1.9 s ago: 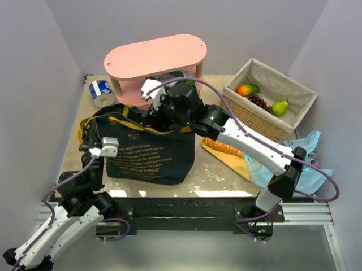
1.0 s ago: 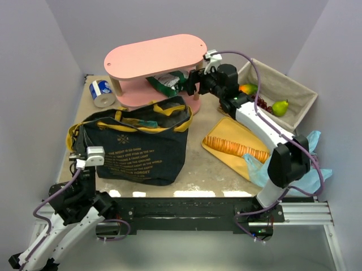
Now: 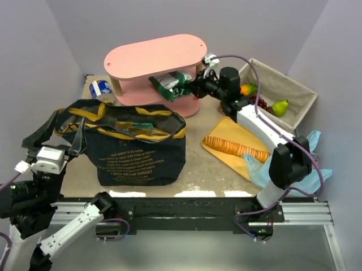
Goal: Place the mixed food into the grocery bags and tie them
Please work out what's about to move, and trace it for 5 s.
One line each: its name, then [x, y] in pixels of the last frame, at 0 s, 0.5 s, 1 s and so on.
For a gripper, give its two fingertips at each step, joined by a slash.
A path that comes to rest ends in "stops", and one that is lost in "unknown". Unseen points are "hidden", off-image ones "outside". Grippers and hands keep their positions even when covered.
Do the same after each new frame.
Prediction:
dark tote bag with yellow handles: [129, 141] [128, 141] [128, 141] [128, 141] [128, 141] [127, 141] [127, 140] [126, 140] [125, 140] [118, 137] [91, 134]
green chip packet: [173, 85] [201, 86] [219, 78] [200, 70] [164, 86] [144, 102] [145, 120] [145, 132] [144, 133] hidden hidden
robot's left gripper: [60, 109]/[84, 116] [130, 104]/[146, 123] [139, 114]/[152, 136] [149, 124]/[158, 147] [156, 142]/[156, 143] [155, 146]/[155, 147] [155, 147]/[155, 147] [155, 144]/[155, 144] [153, 140]/[153, 140] [150, 122]/[158, 142] [125, 91]/[147, 116]
robot's right gripper: [186, 85]/[186, 85] [211, 86]/[211, 86] [235, 74]/[235, 74] [214, 68]/[214, 68] [185, 78]/[185, 78] [151, 97]/[151, 97] [140, 123]/[147, 115] [189, 81]/[205, 68] [193, 141]/[204, 137] [166, 168]/[176, 164] [128, 173]/[138, 168]

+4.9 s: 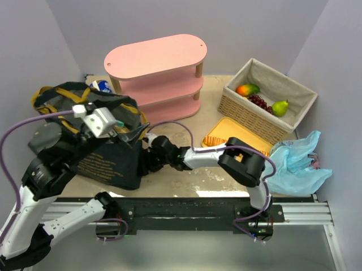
dark tote bag with yellow handles: [94, 134] [78, 133] stops
light blue plastic bag: [288, 167] [288, 167] [288, 167] [288, 167] [288, 167] [279, 163] [239, 156] [215, 153] [209, 153] stops
robot's left gripper: [131, 96]/[151, 120] [136, 89]/[157, 113] [175, 91]/[190, 110] [183, 102]/[197, 119] [184, 107]/[196, 124] [181, 106]/[194, 124] [172, 106]/[186, 124] [172, 120]/[186, 134] [171, 122]/[188, 130] [168, 114]/[184, 117] [170, 120]/[184, 122]
robot's right gripper: [136, 173]/[145, 169] [123, 170]/[136, 161] [181, 134]/[200, 128] [224, 147]/[244, 146] [236, 156]/[254, 156] [247, 152]/[247, 152] [203, 125]/[203, 125] [170, 125]/[186, 124] [209, 115]/[229, 118] [226, 132]/[245, 138] [225, 137]/[243, 146]

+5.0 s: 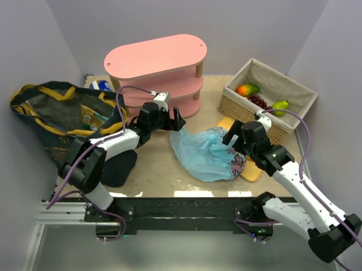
light blue plastic bag: [209, 153] [208, 152] [199, 127] [186, 134] [183, 136] [182, 136] [182, 137] [181, 138] [179, 141] [169, 142] [167, 142]
robot's left gripper: [170, 119]/[185, 122] [175, 124]/[183, 125] [167, 101]/[167, 101] [144, 105]/[144, 105] [160, 123]/[160, 123] [160, 124]/[160, 124] [162, 126]/[162, 126] [151, 120]/[151, 120] [146, 114]/[146, 114] [130, 111]/[130, 111] [128, 111]/[128, 111]
robot's right gripper: [225, 137]/[243, 146] [227, 132]/[243, 143] [239, 122]/[239, 122] [227, 126]/[239, 130] [211, 111]/[215, 110] [169, 136]/[172, 135] [170, 135]/[178, 133] [177, 141]/[195, 138] [160, 136]/[176, 123] [214, 106]/[234, 103] [218, 140]/[235, 132]

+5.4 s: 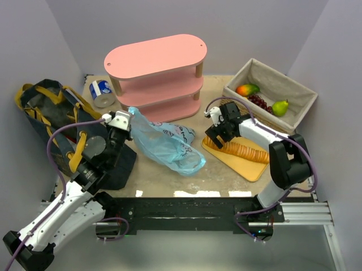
light blue plastic bag: [166, 142] [167, 143] [167, 144] [167, 144] [169, 145] [175, 145] [174, 144] [170, 137] [178, 127] [190, 119] [189, 124]
baguette: [238, 150] [236, 150] [237, 150] [235, 137] [216, 110] [165, 127] [156, 140] [155, 131] [163, 124] [176, 123] [178, 128]
robot's left gripper: [130, 112]/[130, 112] [132, 112]/[132, 112] [133, 112]/[133, 112] [133, 112]/[133, 112] [142, 112]/[142, 112] [150, 109]/[150, 109] [151, 109]/[151, 109] [155, 105]/[155, 105] [159, 97]/[159, 97] [149, 96]/[149, 96] [143, 95]/[143, 95]
robot's right gripper: [217, 145]/[229, 133] [214, 147]/[226, 135] [215, 152]/[226, 139] [220, 143]/[223, 141] [219, 93]/[222, 90] [155, 132]/[156, 128] [153, 144]/[154, 140] [149, 132]/[151, 129] [156, 126]/[158, 124] [166, 127]/[168, 125] [168, 132]/[170, 129]

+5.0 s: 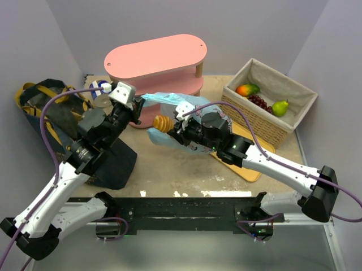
light blue plastic bag: [189, 124] [178, 143] [181, 146] [180, 141] [181, 140] [184, 141] [184, 142] [184, 144] [184, 144] [182, 145] [180, 147]
baguette: [178, 128] [180, 147] [173, 140] [183, 132] [186, 133] [182, 140] [181, 144] [181, 145] [181, 145] [179, 147] [176, 149]
green pear: [280, 108] [280, 108] [280, 108] [280, 108] [280, 108] [280, 108] [280, 108] hidden hidden hidden [267, 108]
wicker basket: [268, 100] [268, 100] [268, 100] [268, 100] [268, 100] [268, 100] [268, 100] [268, 100] [266, 101] [259, 103] [255, 104]
yellow tray: [238, 149] [238, 149] [238, 149] [238, 149] [238, 149] [238, 149] [238, 149] [238, 149] [237, 150] [234, 153] [232, 155]
orange-green mango: [248, 90] [248, 90] [248, 90] [248, 90] [248, 90] [248, 90] hidden [248, 90] [245, 90] [238, 92] [233, 93]
purple grapes: [260, 104] [260, 104] [260, 104] [260, 104] [260, 104] [260, 104] hidden [260, 104] hidden hidden [249, 106]
robot's left gripper: [145, 95]/[145, 95] [133, 95]/[133, 95] [139, 104]/[139, 104] [136, 111]/[136, 111] [133, 115]/[133, 115] [139, 108]/[139, 108] [146, 109]/[146, 109] [153, 113]/[153, 113] [151, 118]/[151, 118] [138, 116]/[138, 116] [135, 116]/[135, 116]
robot's right gripper: [168, 131]/[170, 128] [175, 151]/[176, 147] [171, 143]/[173, 140] [182, 126]/[185, 124] [175, 131]/[186, 124] [173, 132]/[185, 115] [218, 79]/[234, 77] [250, 81]/[267, 86] [246, 109]/[262, 115] [226, 110]/[243, 115] [249, 87]/[266, 93]

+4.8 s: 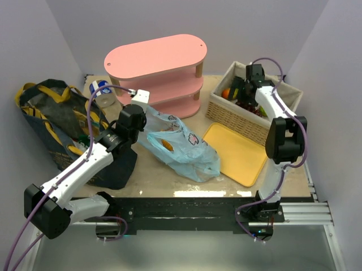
green pear: [267, 108] [267, 108] [266, 108] [263, 103] [238, 99] [178, 112] [158, 121] hidden hidden [168, 149] [168, 149]
robot's right gripper: [231, 99]/[248, 104] [261, 94]/[279, 100] [261, 98]/[277, 104] [262, 102]/[273, 107] [230, 75]/[243, 77] [161, 100]/[170, 95] [152, 120]/[158, 111] [153, 127]/[161, 112] [217, 74]/[236, 72] [229, 95]/[246, 95] [229, 93]/[245, 95]

